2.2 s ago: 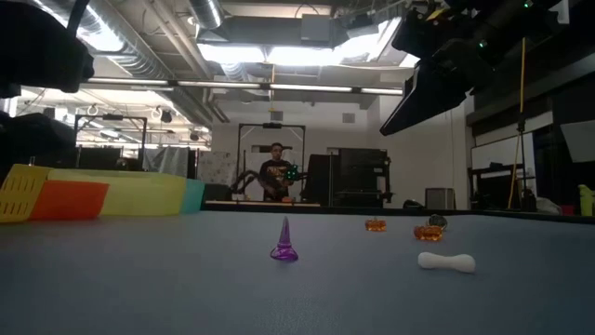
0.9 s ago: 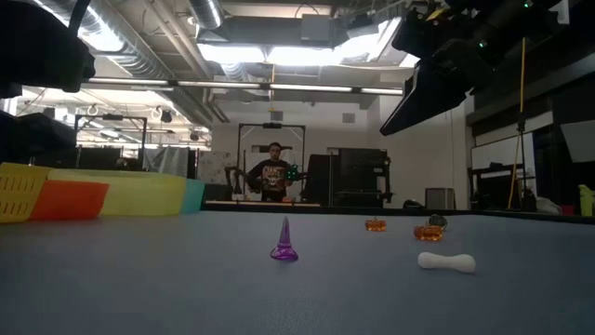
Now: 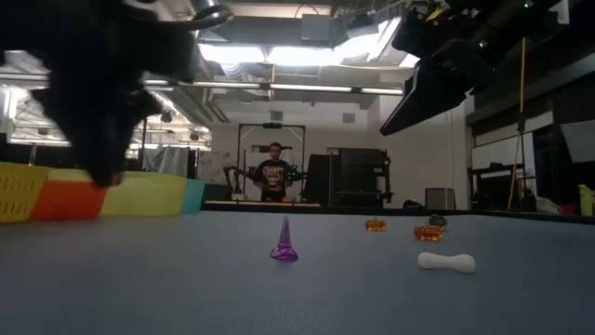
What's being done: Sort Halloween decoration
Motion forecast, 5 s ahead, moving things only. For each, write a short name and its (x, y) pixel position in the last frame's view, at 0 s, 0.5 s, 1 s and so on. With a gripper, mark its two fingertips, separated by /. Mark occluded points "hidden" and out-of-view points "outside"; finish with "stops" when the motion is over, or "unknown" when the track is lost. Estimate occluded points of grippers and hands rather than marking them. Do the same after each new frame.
small orange pumpkin: (116, 180) (107, 127) (66, 142) hidden hidden hidden hidden hidden hidden hidden hidden
robot's left gripper: (113, 187)/(103, 187) (105, 130)/(97, 133) (52, 144)/(43, 149) (50, 144)/(34, 153) (53, 143)/(33, 155) (56, 147)/(37, 159) stops
robot's right gripper: (387, 132)/(383, 134) (387, 132)/(383, 134) (387, 132)/(383, 134) (387, 132)/(383, 134) (387, 133)/(383, 134) (418, 160)/(411, 157) (461, 166)/(445, 172) (472, 166)/(467, 179) (521, 159)/(527, 178) outside outside

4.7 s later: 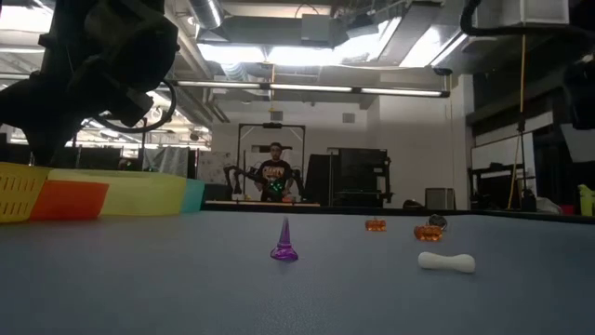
robot's left gripper: (54, 148)/(40, 161) (55, 148)/(41, 162) (59, 153)/(46, 167) (59, 153)/(46, 167) (59, 153)/(46, 167) (59, 153)/(46, 167) (58, 153)/(45, 167) (59, 153)/(45, 167) (59, 153)/(46, 167) (87, 139)/(76, 149) (216, 124)/(214, 117)
robot's right gripper: outside outside outside outside outside outside outside outside outside outside (515, 194)/(514, 194)

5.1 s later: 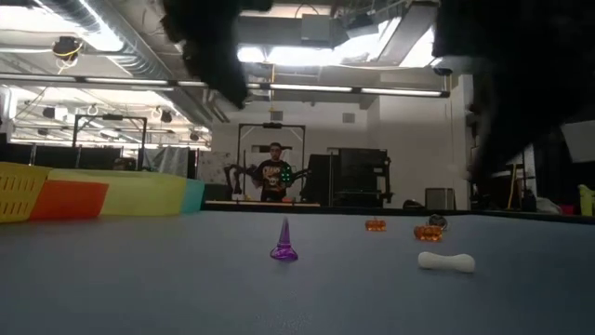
white toy bone: (464, 173) (369, 99) (327, 55) (315, 49) (311, 44) (309, 38) (309, 38) (310, 38) (310, 38) (311, 36) (75, 88)
robot's left gripper: (242, 111)/(243, 98) (298, 65)/(316, 30) (304, 60)/(326, 23) (308, 57)/(330, 19) (308, 57)/(330, 20) (312, 49)/(324, 28) (314, 44)/(321, 32) (317, 39)/(318, 38) (317, 39)/(318, 38) (315, 34)/(315, 33) (106, 94)/(106, 94)
robot's right gripper: (481, 184)/(480, 184) (365, 108)/(365, 109) (332, 62)/(332, 62) (319, 62)/(320, 63) (314, 52)/(314, 53) (314, 52)/(314, 53) (314, 52)/(314, 53) (314, 53)/(315, 53) (313, 51)/(314, 53) (313, 49)/(318, 61) (395, 106)/(371, 118)

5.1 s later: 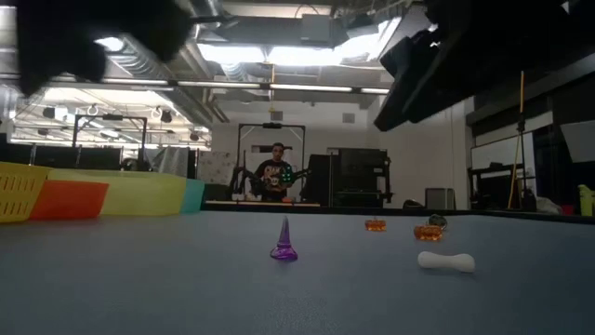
white toy bone: (446, 262) (446, 262) (446, 262) (446, 262) (446, 262) (446, 262) (446, 262) (439, 263) (432, 263) (338, 185) (240, 37)
robot's left gripper: (32, 96)/(32, 96) outside outside outside outside outside outside outside outside (201, 48)/(216, 11) (218, 31)/outside
robot's right gripper: (405, 118)/(379, 128) (409, 125)/(383, 133) (417, 122)/(390, 135) (553, 110)/(485, 138) (502, 255)/(454, 235) (467, 259)/(429, 241) (468, 289)/(434, 267) (451, 280)/(447, 277) (439, 268)/(435, 266) (347, 195)/(346, 195) (243, 53)/(244, 57)

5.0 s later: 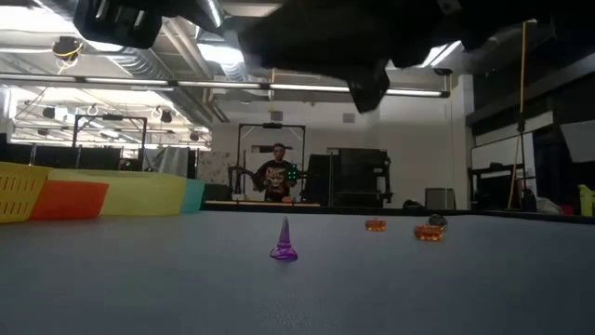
white toy bone: (240, 37) (234, 20) (232, 12) (232, 12) (232, 12) (232, 13) (232, 15) (232, 15) (232, 11) stops
robot's left gripper: (218, 31)/outside (218, 31)/outside (220, 32)/outside (223, 28)/outside (228, 20)/outside (231, 16)/(239, 2) (234, 17)/(240, 6) (231, 26)/(246, 1) (247, 14)/outside (242, 15)/outside (241, 11)/outside
robot's right gripper: (243, 53)/(244, 57) (237, 29)/(239, 33) (236, 18)/(237, 22) stops

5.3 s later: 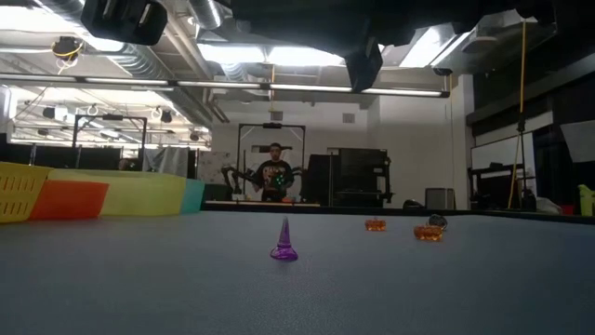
white toy bone: (232, 10) (232, 10) (236, 15) (205, 42) (114, 90) (42, 128) hidden hidden hidden hidden hidden
robot's left gripper: (243, 8)/(245, 4) (242, 8)/(245, 4) (243, 5)/(245, 1) (242, 9)/(245, 5) (158, 52)/(160, 49) (32, 121)/(33, 121) outside outside outside outside outside
robot's right gripper: (235, 15)/(236, 19) (235, 14)/(236, 18) (231, 5)/(239, 25) (229, 6)/(240, 40) (268, 102)/(269, 120) (296, 155)/(292, 161) stops

